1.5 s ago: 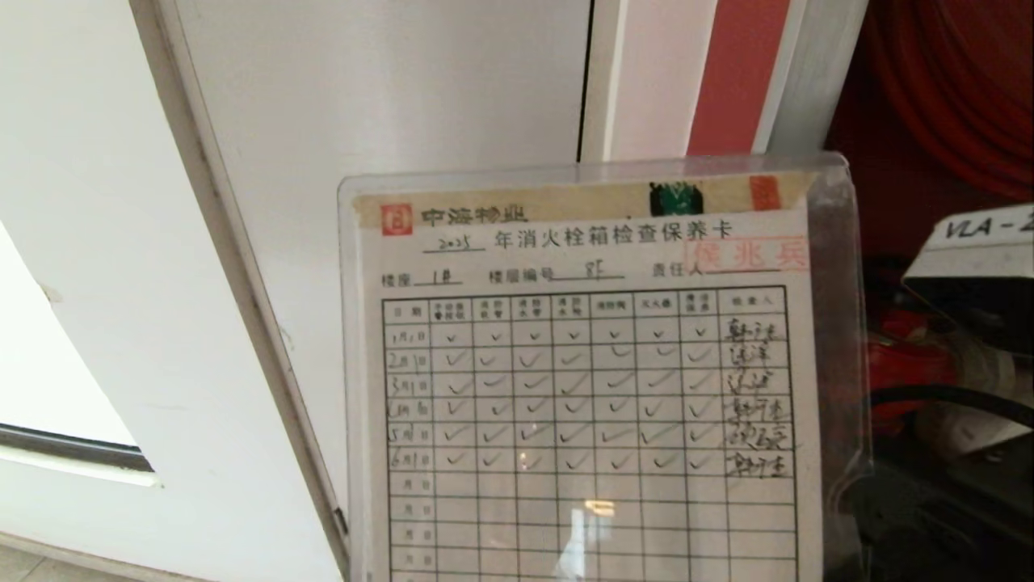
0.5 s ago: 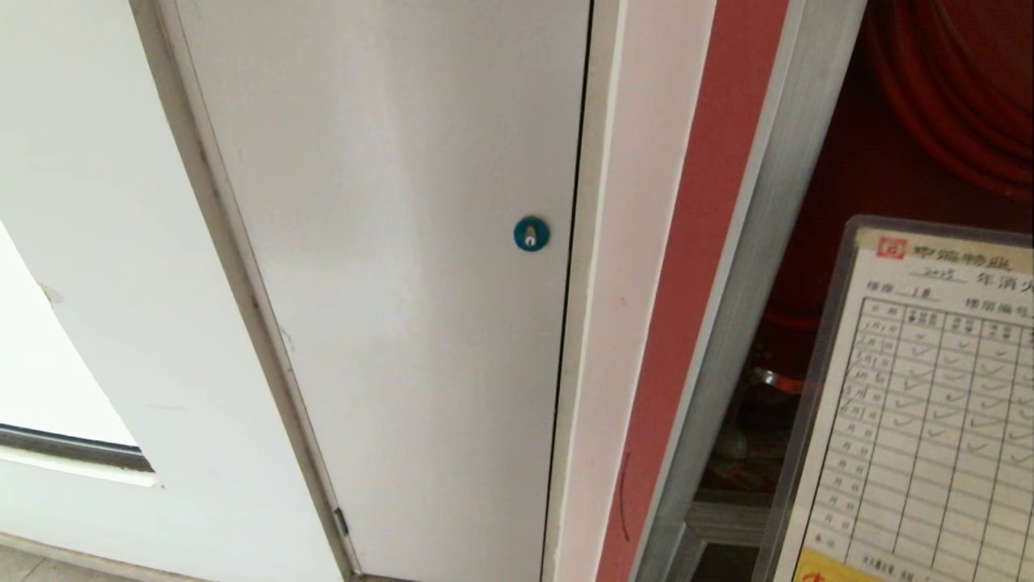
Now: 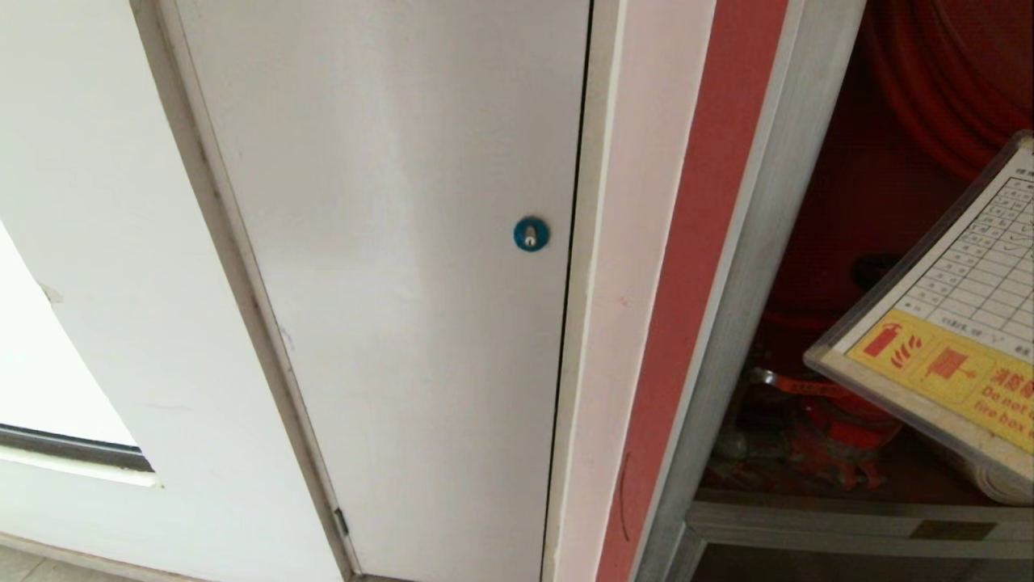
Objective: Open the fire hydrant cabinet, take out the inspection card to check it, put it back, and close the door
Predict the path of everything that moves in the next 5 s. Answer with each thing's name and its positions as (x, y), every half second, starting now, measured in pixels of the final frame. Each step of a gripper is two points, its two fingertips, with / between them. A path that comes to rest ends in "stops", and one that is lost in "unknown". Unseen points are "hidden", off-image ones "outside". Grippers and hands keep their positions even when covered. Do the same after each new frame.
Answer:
laminated inspection card: (1010, 323) (1002, 310) (995, 297) (981, 281) (943, 261) (914, 253) (906, 254) (924, 253) (948, 247) (950, 245) (929, 249)
robot's right gripper: outside outside outside (1028, 283)/(1027, 286) (964, 262)/(964, 265) (922, 248)/(922, 250) (905, 253)/(905, 255) (950, 251)/(950, 253) (981, 241)/(981, 244) (990, 237)/(990, 240) (935, 247)/(935, 249)

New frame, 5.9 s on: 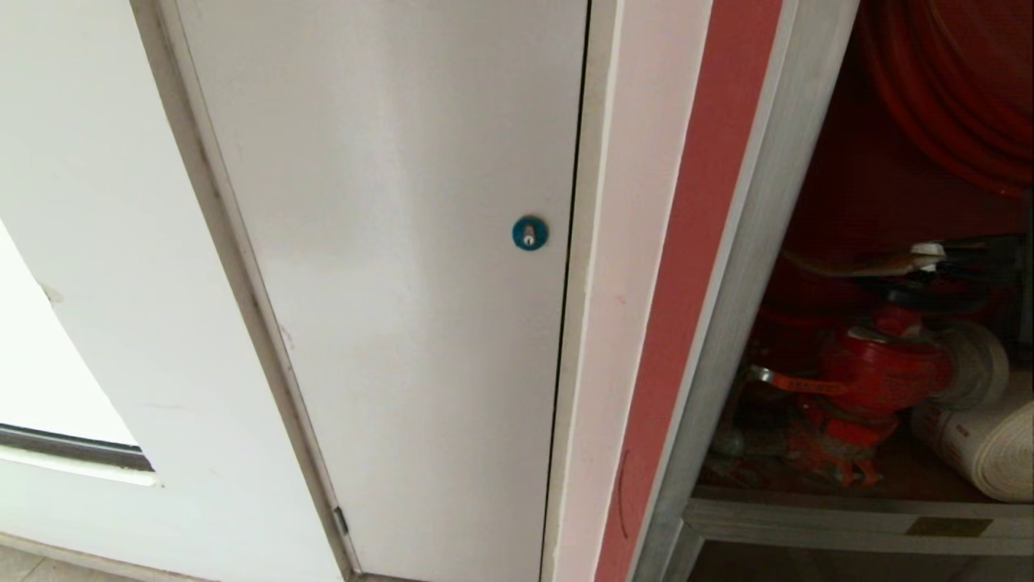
laminated inspection card: (897, 260) (903, 260) (910, 259) (910, 265) (896, 282) stops
robot's right gripper: (898, 254)/(898, 256) (966, 231)/(966, 234) (955, 245)/(955, 247) (925, 247)/(924, 269) (888, 236)/(890, 313) (868, 243)/(875, 340) (895, 255)/(906, 369) (1019, 401)/outside (981, 434)/(982, 434) (876, 351)/(878, 350) (874, 339)/(876, 339)

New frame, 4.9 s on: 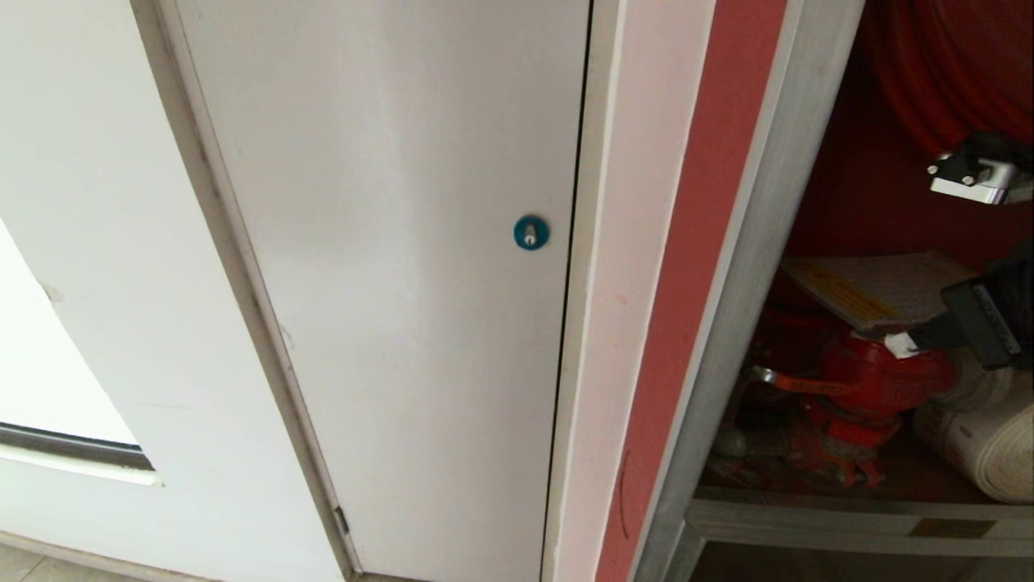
robot's right gripper: (879, 343)/(880, 343) (859, 333)/(861, 332) (855, 317)/(857, 317) (896, 342)/(898, 341) (1002, 362)/(1004, 361) (1027, 353)/(1029, 352) (992, 329)/(994, 329) (988, 321)/(991, 321) (1015, 342)/(1017, 342) outside outside

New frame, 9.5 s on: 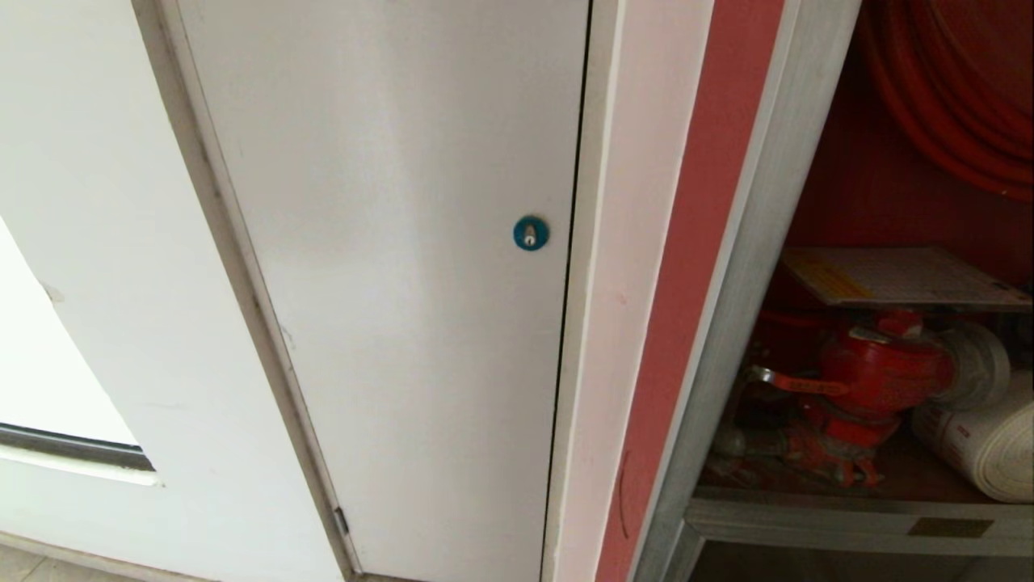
laminated inspection card: (898, 276) (866, 258) (818, 235) (768, 212) (745, 200) (724, 189) (714, 184) stops

